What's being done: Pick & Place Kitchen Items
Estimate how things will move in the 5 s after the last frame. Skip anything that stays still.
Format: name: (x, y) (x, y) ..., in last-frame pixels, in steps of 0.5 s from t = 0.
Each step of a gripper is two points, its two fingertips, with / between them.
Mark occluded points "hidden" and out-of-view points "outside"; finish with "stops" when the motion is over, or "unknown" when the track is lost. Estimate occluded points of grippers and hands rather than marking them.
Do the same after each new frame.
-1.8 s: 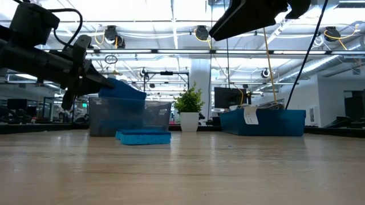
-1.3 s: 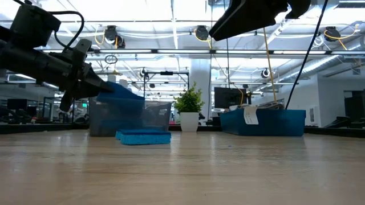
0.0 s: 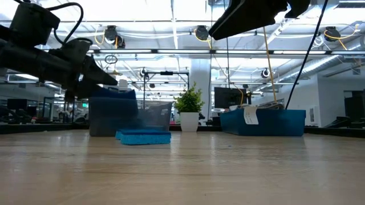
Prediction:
blue sponge: (113, 103) (113, 104) (113, 104) (113, 104) (113, 104) (114, 106) (116, 114) stops
robot's left gripper: (113, 92)/(118, 82) (116, 82)/(120, 72) (119, 65)/(117, 54) (120, 85)/(120, 77) (117, 89)/(120, 84) (114, 97)/(120, 89) (114, 98)/(122, 92) (122, 92)/(127, 82) (128, 63)/(126, 45) (142, 80)/(133, 65) (140, 135)/(128, 133)

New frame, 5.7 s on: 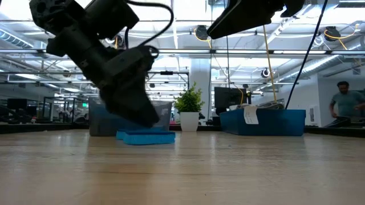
blue sponge: (146, 137) (139, 140) (135, 141) (130, 142) (129, 142) (138, 140) (153, 136) (157, 136) (151, 142) stops
clear plastic bin: (130, 117) (128, 117) (127, 117) (127, 117) (127, 117) (127, 117) (127, 117) (123, 117) stops
robot's left gripper: (155, 123)/(161, 117) (140, 136)/(147, 126) (144, 121)/(126, 116) (121, 123)/(88, 125) (95, 129)/(63, 132) (108, 141)/(106, 142) (163, 113)/(164, 113) (148, 130)/(149, 131) (152, 108)/(152, 108) (132, 126)/(133, 119) (129, 139)/(130, 132)

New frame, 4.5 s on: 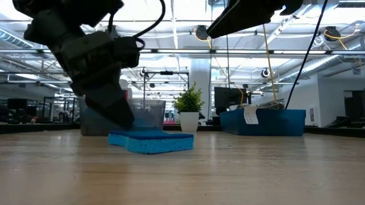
blue sponge: (151, 142) (153, 142) (155, 140) (158, 137) (164, 121) (166, 87) (155, 66) (144, 66) (133, 68) (124, 79) (129, 91)
robot's left gripper: (132, 126)/(133, 119) (129, 139)/(130, 132) (128, 145)/(128, 143) (129, 144)/(129, 144) (144, 127)/(144, 127) (149, 84)/(149, 83) (140, 66)/(140, 65) (133, 68)/(133, 67) (121, 62)/(121, 62) (112, 78)/(112, 78) (116, 92)/(117, 92)

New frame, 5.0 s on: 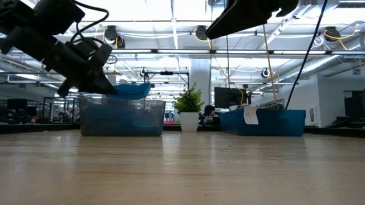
blue sponge: (129, 91) (129, 99) (128, 104) (127, 106) (126, 109) stops
robot's left gripper: (116, 92)/(117, 92) (117, 98)/(118, 98) (115, 101)/(117, 100) (115, 101)/(118, 99) (115, 94)/(123, 89) (117, 63)/(118, 50) (104, 45)/(96, 30) (94, 59)/(87, 48) (97, 53)/(88, 43) (93, 43)/(81, 33) (83, 39)/(70, 28)

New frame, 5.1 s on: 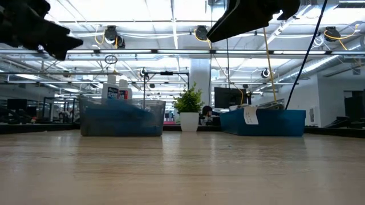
robot's left gripper: (83, 40)/(70, 30) (84, 47)/(71, 38) (88, 49)/(76, 40) (88, 46)/(77, 39) stops
robot's right gripper: (208, 42)/(206, 41) (206, 40)/(205, 39) (211, 14)/(210, 17) (265, 43)/(263, 44) (267, 51)/(266, 56) (270, 60)/(268, 64) (279, 49)/(275, 54) (278, 65)/(275, 69) stops

